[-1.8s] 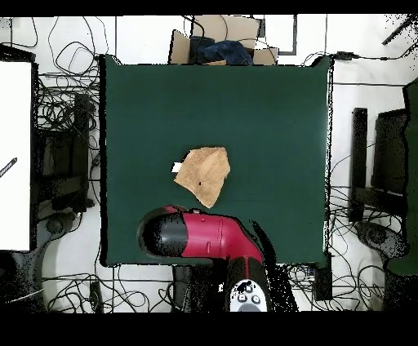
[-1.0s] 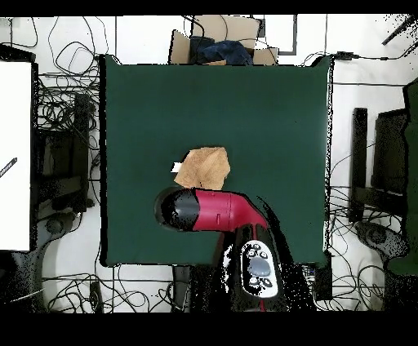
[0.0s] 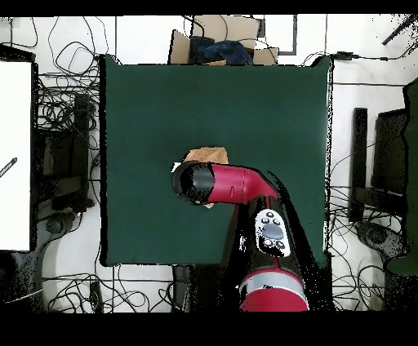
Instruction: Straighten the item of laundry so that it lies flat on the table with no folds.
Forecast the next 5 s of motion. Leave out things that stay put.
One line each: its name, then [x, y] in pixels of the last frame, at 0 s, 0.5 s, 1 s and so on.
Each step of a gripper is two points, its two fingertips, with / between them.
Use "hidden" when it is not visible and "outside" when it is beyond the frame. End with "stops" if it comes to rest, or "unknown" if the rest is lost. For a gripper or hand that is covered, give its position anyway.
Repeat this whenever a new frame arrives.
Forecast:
tan towel with white tag: [204, 174] [204, 174] [204, 174] [204, 174] [203, 174] [203, 174] [202, 174] [202, 174] [198, 177] [192, 180] [209, 178]
gripper: [199, 178]/[212, 177] [200, 178]/[213, 177] [201, 177]/[213, 176] [200, 176]/[213, 175] [201, 175]/[213, 174] [202, 174]/[209, 173] [204, 173]/[205, 173] [204, 173]/[205, 173] [202, 180]/[203, 179] [188, 185]/[189, 185] [206, 183]/[207, 183]

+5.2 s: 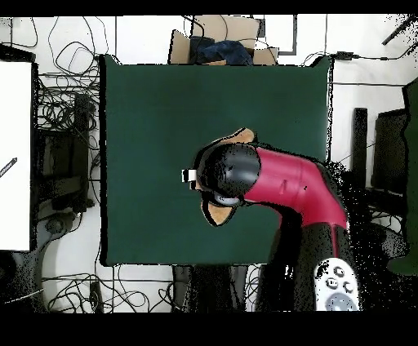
tan towel with white tag: [223, 176] [242, 176] [242, 175] [236, 173] [213, 170] [187, 163] [164, 161] [144, 168] [148, 166] stops
gripper: [222, 179]/[223, 179] [246, 179]/[247, 179] [246, 177]/[247, 177] [240, 176]/[241, 176] [213, 173]/[214, 173] [188, 167]/[189, 167] [161, 166]/[162, 166] [139, 174]/[142, 174] [139, 177]/[153, 174] [139, 176]/[153, 174] [143, 182]/[157, 179]

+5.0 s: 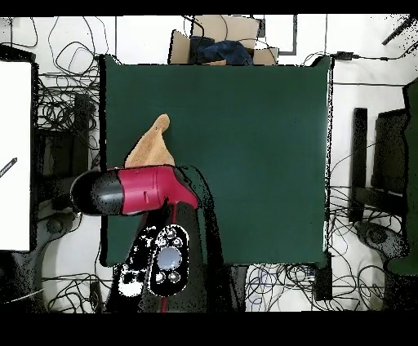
gripper: [143, 182]/[157, 179] [151, 187]/[164, 185] [155, 191]/[168, 189] [156, 191]/[169, 189] [160, 195]/[173, 193] [166, 198]/[178, 196] [167, 198]/[179, 197] [171, 198]/[183, 197] [167, 212]/[179, 211] [149, 229]/[161, 227] [142, 231]/[154, 230]

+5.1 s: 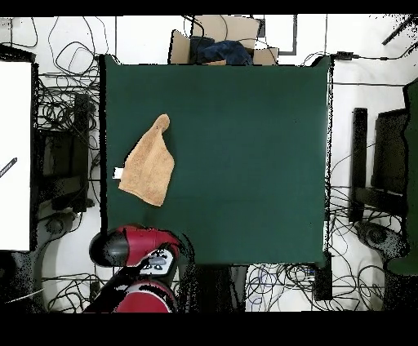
gripper: [142, 230]/[154, 229] [146, 224]/[158, 224] [144, 223]/[156, 222] [136, 215]/[148, 215] [137, 206]/[148, 206] [140, 204]/[152, 204] [141, 204]/[153, 204] [141, 204]/[153, 204] [141, 204]/[153, 204] [137, 205]/[149, 205] [131, 206]/[143, 205]

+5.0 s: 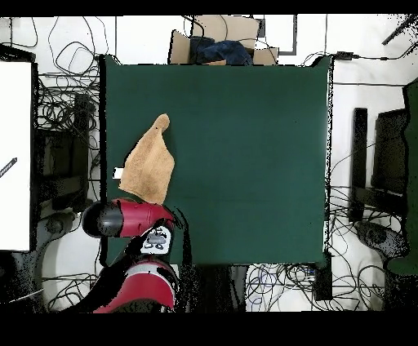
gripper: [131, 206]/[143, 205] [129, 197]/[142, 197] [139, 189]/[152, 190] [149, 189]/[162, 190] [152, 192]/[163, 193] [151, 191]/[163, 192] [151, 191]/[163, 192] [156, 191]/[158, 191] [156, 191]/[158, 191] [154, 192]/[156, 192] [163, 192]/[165, 192]

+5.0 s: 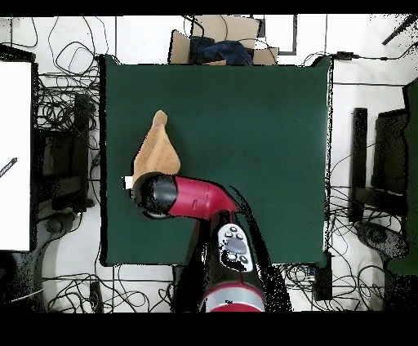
tan towel with white tag: [156, 168] [172, 171] [189, 171] [207, 170] [219, 170] stops
gripper: [163, 192]/[165, 192] [182, 194]/[184, 195] [197, 194]/[198, 195] [221, 189]/[222, 189] [228, 188]/[235, 188] [222, 185]/[236, 186] [221, 183]/[235, 184] [206, 176]/[221, 176] [188, 176]/[202, 175] [181, 187]/[195, 185] [178, 192]/[191, 191]

